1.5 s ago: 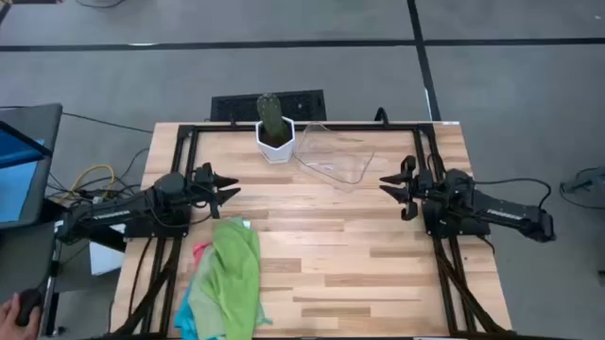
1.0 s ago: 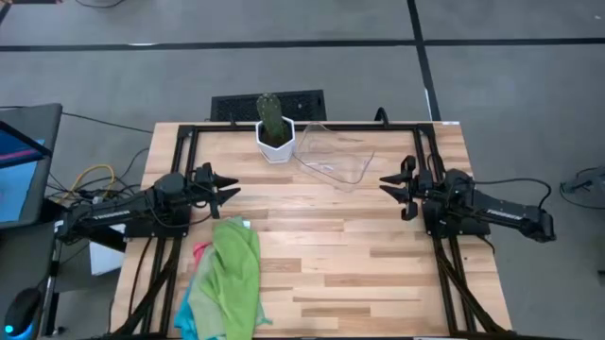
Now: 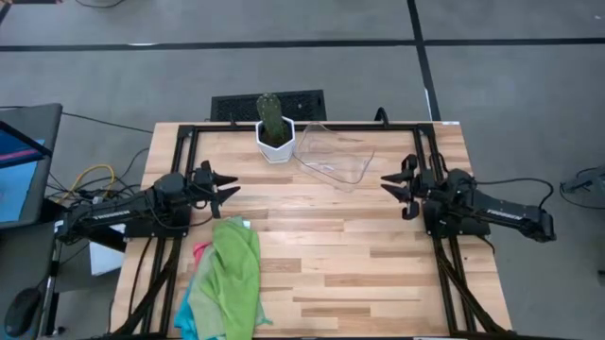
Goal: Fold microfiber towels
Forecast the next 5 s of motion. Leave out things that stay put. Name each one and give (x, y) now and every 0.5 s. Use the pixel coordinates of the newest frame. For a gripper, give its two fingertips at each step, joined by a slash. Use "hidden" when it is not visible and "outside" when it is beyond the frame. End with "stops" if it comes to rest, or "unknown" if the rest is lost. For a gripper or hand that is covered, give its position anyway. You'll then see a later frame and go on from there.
robot's left gripper: (239, 180)/(241, 188) (238, 176)/(240, 183) (232, 164)/(233, 171) (243, 171)/(250, 183) (235, 186)/(244, 197) (223, 207)/(232, 216) (214, 220)/(223, 227) (219, 223)/(226, 229) (224, 223)/(227, 226) (221, 223)/(229, 229) (226, 228)/(231, 232)

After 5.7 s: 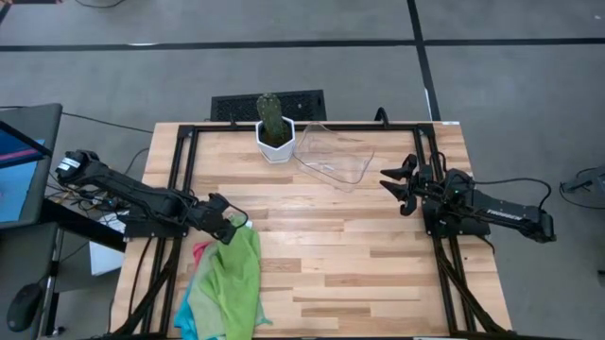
bright green microfiber towel: (236, 275) (236, 275) (240, 274) (248, 270) (256, 269) (258, 275) stops
robot's left gripper: (232, 226)/(235, 229) (235, 226)/(241, 232) (244, 227)/(245, 227) (265, 217)/(265, 217) (279, 224)/(279, 224) (280, 246)/(280, 246) (275, 256)/(275, 256) stops
robot's right gripper: (379, 182)/(380, 172) (379, 182)/(380, 172) (379, 181)/(380, 172) (372, 185)/(373, 176) (354, 189)/(356, 175) (318, 210)/(316, 195) (292, 225)/(287, 212) (287, 229)/(280, 216) (298, 229)/(292, 217) (289, 236)/(283, 223) (285, 234)/(280, 222)

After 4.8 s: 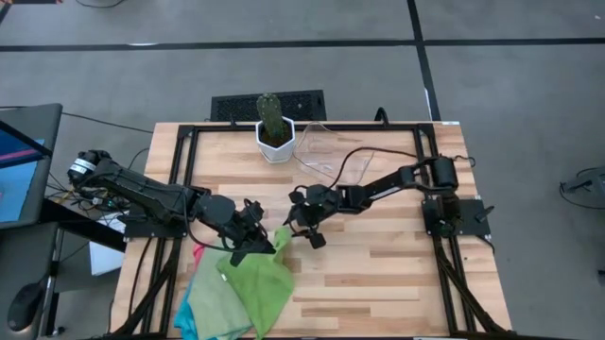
bright green microfiber towel: (259, 280) (259, 279) (259, 279) (263, 273) (287, 220) (315, 174) (308, 186) (311, 183) (312, 190) (301, 226) (303, 238)
robot's left gripper: (276, 252)/(276, 252) (276, 252)/(276, 252) (277, 251)/(277, 251) (281, 241)/(281, 241) (287, 194)/(287, 194) (288, 163)/(288, 163) (281, 182)/(281, 182) (273, 135)/(273, 135) (273, 193)/(273, 193) (267, 254)/(267, 254) (267, 276)/(266, 281)
robot's right gripper: (288, 238)/(283, 225) (284, 226)/(281, 218) (283, 224)/(283, 223) (295, 212)/(295, 212) (329, 170)/(329, 170) (360, 147)/(361, 147) (367, 170)/(367, 170) (371, 141)/(371, 141) (366, 194)/(366, 194) (359, 251)/(360, 250) (359, 267)/(359, 266)

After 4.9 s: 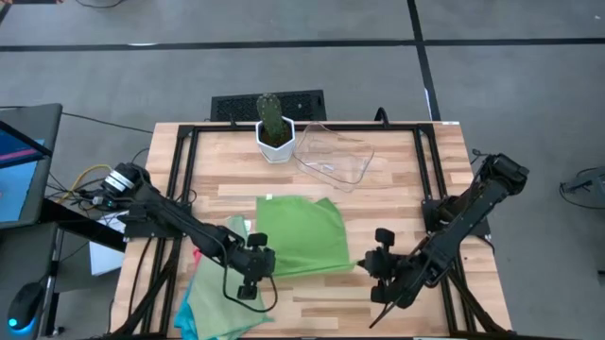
bright green microfiber towel: (302, 237) (304, 242) (306, 245) (306, 246) (306, 246) (306, 246) (306, 246) (309, 248) (311, 253) stops
robot's left gripper: (268, 275)/(267, 277) (266, 280)/(263, 292) (287, 277)/(282, 289) (289, 282)/(286, 295) (282, 271)/(280, 284) (284, 269)/(282, 281) (284, 274)/(283, 283) (286, 286)/(286, 286) (289, 289)/(289, 290) (287, 291)/(285, 300) (280, 254)/(279, 267)
robot's right gripper: (359, 265)/(359, 264) (356, 280)/(356, 277) (356, 303)/(356, 300) (356, 319)/(356, 308) (354, 323)/(355, 311) (353, 320)/(354, 309) (353, 320)/(354, 309) (351, 316)/(351, 307) (328, 293)/(329, 285) (306, 267)/(308, 259) (305, 243)/(307, 236)

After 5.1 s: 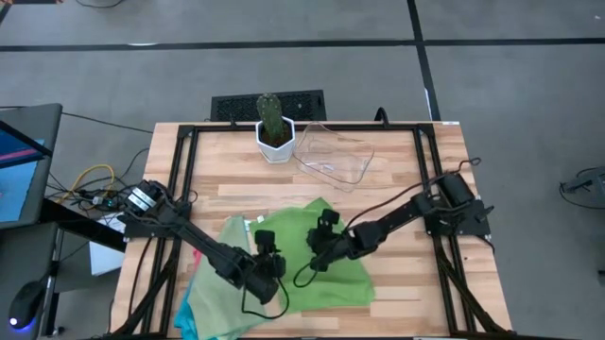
robot's left gripper: (281, 251)/(281, 263) (277, 245)/(276, 252) (277, 236)/(276, 241) (283, 230)/(282, 235) (287, 219)/(286, 225) (287, 238)/(286, 244) (275, 288)/(271, 297) (277, 297)/(270, 312) (273, 309)/(266, 323) (272, 304)/(266, 318) (271, 301)/(268, 310)
robot's right gripper: (306, 239)/(308, 231) (322, 229)/(324, 223) (337, 231)/(339, 224) (342, 220)/(345, 214) (348, 203)/(352, 198) (345, 203)/(349, 196) (359, 291)/(357, 282) (356, 328)/(353, 311) (356, 327)/(354, 311) (357, 323)/(356, 308) (357, 322)/(356, 309)

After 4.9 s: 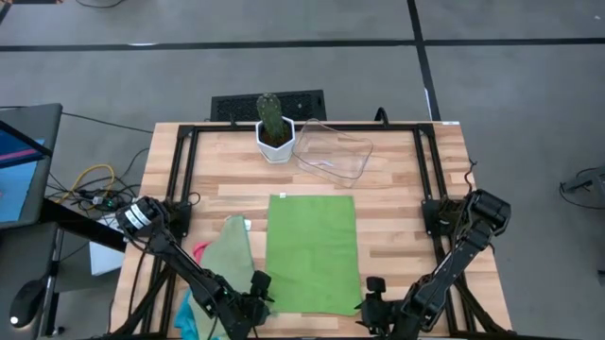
bright green microfiber towel: (312, 255) (312, 255) (313, 253) (313, 249) (312, 245) stops
robot's left gripper: (273, 301)/(268, 312) (273, 306)/(273, 306) (274, 295)/(274, 295) (278, 273)/(278, 273) (276, 267)/(276, 267) stops
robot's right gripper: (357, 323)/(356, 309) (359, 321)/(358, 309) (363, 318)/(361, 302) (360, 318)/(358, 300) (357, 313)/(357, 295) (352, 293)/(354, 276) (363, 269)/(367, 256) (364, 278)/(368, 268) (356, 279)/(361, 264) (360, 275)/(363, 267) (361, 272)/(361, 271)

